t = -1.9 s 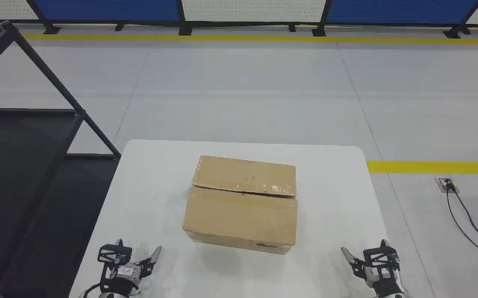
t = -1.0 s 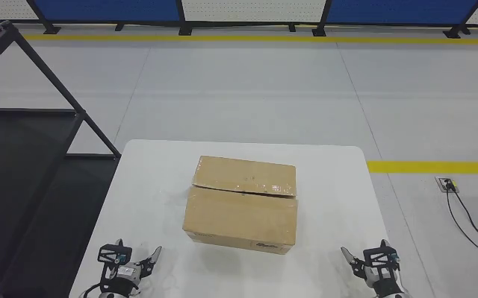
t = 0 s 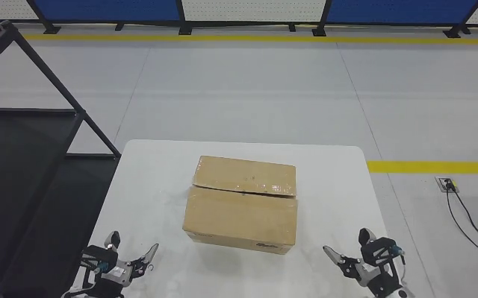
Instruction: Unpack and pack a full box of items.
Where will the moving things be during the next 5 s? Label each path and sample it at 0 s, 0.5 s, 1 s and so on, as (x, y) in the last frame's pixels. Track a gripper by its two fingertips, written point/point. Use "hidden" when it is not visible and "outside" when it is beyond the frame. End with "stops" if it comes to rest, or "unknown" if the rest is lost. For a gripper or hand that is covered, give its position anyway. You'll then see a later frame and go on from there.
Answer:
robot's left gripper: (111, 233)/(159, 247) (118, 223)/(166, 236) (121, 213)/(166, 226) (126, 207)/(168, 218) (127, 205)/(166, 216) (129, 206)/(168, 218) (135, 205)/(173, 219) (154, 217)/(189, 245) (159, 222)/(193, 252) stops
robot's right gripper: (321, 252)/(363, 231) (308, 248)/(341, 221) (303, 241)/(322, 212) (300, 229)/(312, 206) (295, 219)/(300, 202) (304, 235)/(296, 210) (303, 281)/(288, 236) (298, 295)/(285, 250) (306, 286)/(290, 243) (303, 229)/(284, 220) (300, 214)/(281, 216)

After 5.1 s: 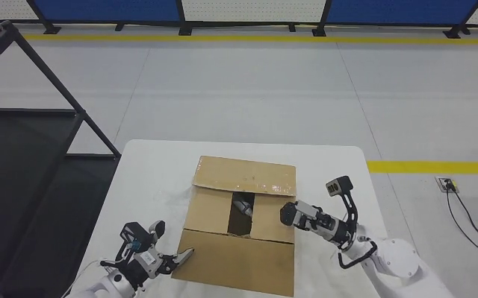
robot's left gripper: (160, 221)/(194, 252) (161, 221)/(195, 252) (160, 220)/(195, 251) (158, 220)/(193, 250) (158, 221)/(192, 250) (158, 221)/(192, 250) (154, 221)/(190, 249) (152, 222)/(188, 249) (152, 223)/(188, 250) (155, 224)/(191, 248) (145, 219)/(173, 236)
robot's right gripper: (299, 204)/(282, 211) (293, 185)/(285, 206) (296, 176)/(289, 200) (296, 161)/(286, 184) (295, 141)/(286, 161) (289, 136)/(281, 159) (285, 118)/(280, 145) (277, 122)/(281, 150) (275, 127)/(282, 154) (277, 127)/(282, 154) (281, 125)/(286, 152)

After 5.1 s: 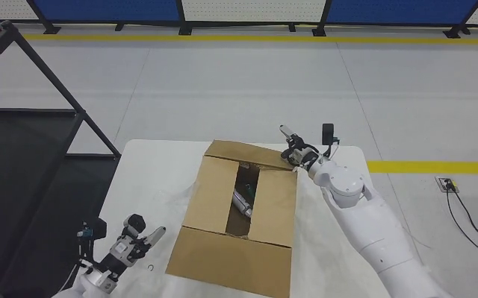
robot's left gripper: (138, 217)/(165, 230) (134, 215)/(159, 219) (166, 213)/(168, 213) (181, 217)/(182, 217) (191, 222)/(192, 222) (165, 211)/(179, 215) (128, 213)/(162, 218) (129, 214)/(163, 220) stops
robot's right gripper: (282, 125)/(286, 152) (287, 119)/(286, 146) (290, 127)/(285, 151) (275, 143)/(274, 165) (258, 155)/(261, 175) (245, 170)/(255, 185) (226, 179)/(245, 192) (220, 178)/(236, 192) (212, 169)/(227, 182) (193, 167)/(213, 177) (191, 159)/(211, 172)

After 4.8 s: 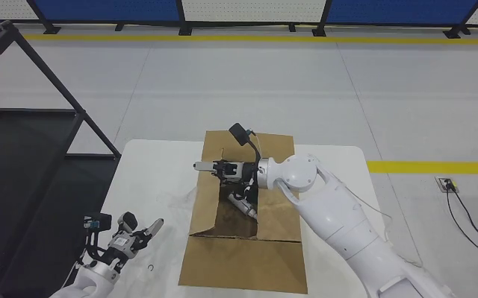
robot's left gripper: (129, 215)/(163, 221) (126, 210)/(162, 216) (124, 209)/(157, 217) (138, 210)/(171, 224) (137, 212)/(169, 229) (135, 209)/(169, 219) (127, 211)/(161, 216) (129, 216)/(164, 218) (124, 219)/(161, 220) (116, 210)/(152, 212) (101, 197)/(140, 201)
robot's right gripper: (195, 165)/(215, 177) (178, 158)/(199, 170) (169, 156)/(190, 169) (166, 158)/(187, 170) (165, 157)/(186, 170) (164, 158)/(185, 170) (175, 149)/(190, 161) (193, 148)/(202, 159) (202, 150)/(210, 159) (202, 153)/(212, 161) (214, 160)/(222, 163)

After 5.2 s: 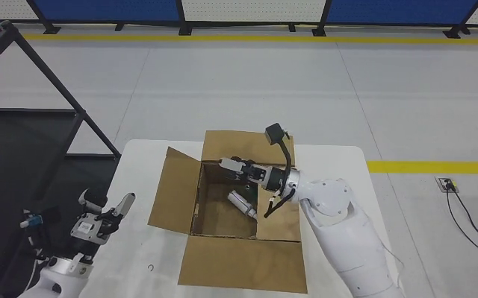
robot's left gripper: (94, 191)/(134, 196) (138, 174)/(181, 197) (204, 174)/(244, 195) (210, 175)/(249, 194) (235, 180)/(261, 191) (251, 191)/(279, 194) (256, 197)/(282, 197) (262, 191)/(285, 195) (270, 182)/(296, 192) (296, 180)/(329, 194) (316, 187)/(354, 202)
robot's right gripper: (221, 162)/(228, 165) (251, 175)/(255, 172) (292, 198)/(291, 191) (301, 203)/(299, 196) (317, 216)/(313, 202) (338, 226)/(329, 209) (331, 225)/(325, 208) (325, 229)/(320, 209) (323, 234)/(319, 212) (333, 261)/(328, 230) (340, 267)/(333, 232)

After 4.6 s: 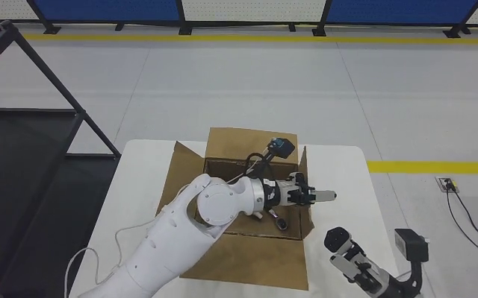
robot's left gripper: (302, 181)/(337, 196) (317, 188)/(356, 203) (319, 185)/(357, 197) (310, 167)/(346, 179) (243, 143)/(266, 152) (171, 154)/(181, 168) (169, 161)/(176, 176) (127, 155)/(120, 158) (98, 172)/(85, 167) (98, 172)/(85, 167) (90, 176)/(75, 171)
robot's right gripper: (334, 263)/(329, 232) (343, 269)/(335, 232) (337, 246)/(339, 226) (331, 232)/(338, 222) (332, 228)/(339, 223) (327, 225)/(333, 224) (327, 221)/(330, 217) (284, 225)/(304, 205) (232, 213)/(265, 192) (232, 214)/(265, 192) (225, 211)/(260, 180)

